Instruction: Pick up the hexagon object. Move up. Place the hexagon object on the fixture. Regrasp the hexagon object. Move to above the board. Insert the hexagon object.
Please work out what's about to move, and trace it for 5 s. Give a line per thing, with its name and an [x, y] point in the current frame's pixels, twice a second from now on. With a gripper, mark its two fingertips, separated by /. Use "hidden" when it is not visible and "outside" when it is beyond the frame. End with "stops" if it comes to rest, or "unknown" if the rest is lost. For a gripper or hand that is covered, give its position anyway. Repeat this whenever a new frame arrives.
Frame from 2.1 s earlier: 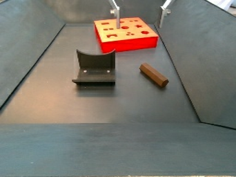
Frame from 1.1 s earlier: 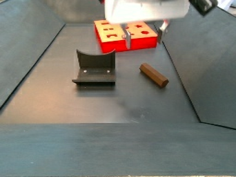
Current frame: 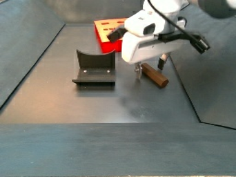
brown hexagonal peg: [154, 75] [155, 75] [156, 74] [156, 71] [159, 63] [161, 53] [165, 39] [168, 22] [148, 20] [130, 21] [116, 22]
gripper: [140, 76]/[158, 69] [145, 75]/[153, 72] [145, 74]/[153, 71] [145, 74]/[153, 71] [146, 64]/[155, 61] [147, 55]/[156, 52] [150, 39]/[160, 36] [154, 20]/[164, 18] [138, 20]/[150, 20] [122, 20]/[134, 22] [109, 21]/[121, 23]

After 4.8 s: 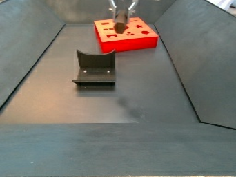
brown hexagonal peg: [121, 22] [110, 21] [99, 21] [95, 20] [96, 29] [97, 47] [96, 56] [96, 63] stops
gripper: [114, 21]/[126, 22] [100, 16]/[113, 17] [91, 17]/[106, 19] [88, 16]/[102, 16] [89, 23]/[103, 23] [90, 45]/[102, 44] [89, 58]/[101, 58] [81, 55]/[107, 55] [78, 38]/[106, 39] [75, 16]/[106, 15] [77, 5]/[108, 3]

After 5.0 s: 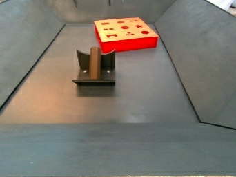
brown hexagonal peg: [96, 63] [96, 63] [96, 63] [96, 63] [96, 63] [96, 63] [96, 63] [96, 63] [96, 63] [97, 62] [101, 44]
gripper: [77, 5]/[108, 3] [77, 7]/[108, 4] [77, 8]/[108, 4] [77, 7]/[109, 4] [77, 5]/[110, 4] [77, 9]/[110, 7] [82, 35]/[112, 32] [84, 52]/[111, 50] [83, 60]/[110, 58] [91, 59]/[103, 58] [94, 41]/[107, 40]

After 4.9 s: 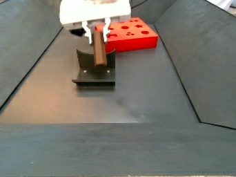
brown hexagonal peg: [100, 49] [104, 27] [109, 12] [113, 1] hidden hidden hidden hidden [152, 1] [150, 6] [148, 17]
gripper: [93, 46]/[106, 44] [97, 25]/[111, 22] outside outside outside outside outside outside outside outside [144, 12]/[154, 13]

